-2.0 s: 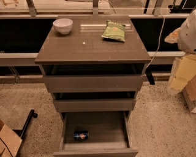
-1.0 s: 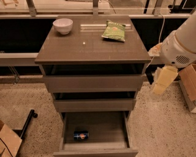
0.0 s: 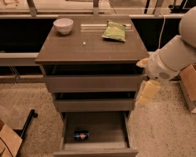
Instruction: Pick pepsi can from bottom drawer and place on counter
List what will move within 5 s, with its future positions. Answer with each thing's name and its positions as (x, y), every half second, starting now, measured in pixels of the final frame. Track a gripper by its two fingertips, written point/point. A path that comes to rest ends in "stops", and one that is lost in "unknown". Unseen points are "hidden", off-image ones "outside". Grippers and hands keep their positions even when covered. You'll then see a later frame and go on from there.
robot gripper with yellow fingers: (137, 64)/(139, 106) (127, 72)/(129, 111) (116, 80)/(119, 117) (109, 84)/(113, 121) (101, 91)/(106, 125) (100, 92)/(105, 126) (98, 94)/(102, 128) (93, 98)/(96, 130) (91, 102)/(92, 132) (88, 104)/(90, 134) (86, 107)/(87, 136)

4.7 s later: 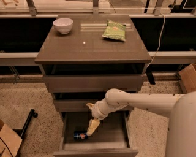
robot gripper with yellow fingers: (87, 105)/(89, 135) (85, 108)/(87, 137) (83, 111)/(85, 140) (82, 114)/(84, 141) (82, 115)/(83, 140) (82, 116)/(82, 142) (82, 118)/(81, 143) (83, 120)/(81, 143) (83, 122)/(80, 143) (83, 124)/(79, 143) (82, 128)/(79, 141)

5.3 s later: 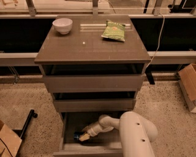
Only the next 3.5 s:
blue pepsi can: (81, 136) (84, 134) (85, 134) (87, 133) (92, 123) (100, 100) (104, 108) (110, 131)
robot gripper with yellow fingers: (82, 131)/(80, 140) (85, 128)/(83, 137) (85, 128)/(84, 138) (87, 126)/(87, 137) (91, 115)/(92, 126) (97, 93)/(98, 100) (100, 77)/(101, 80) (99, 78)/(100, 81)

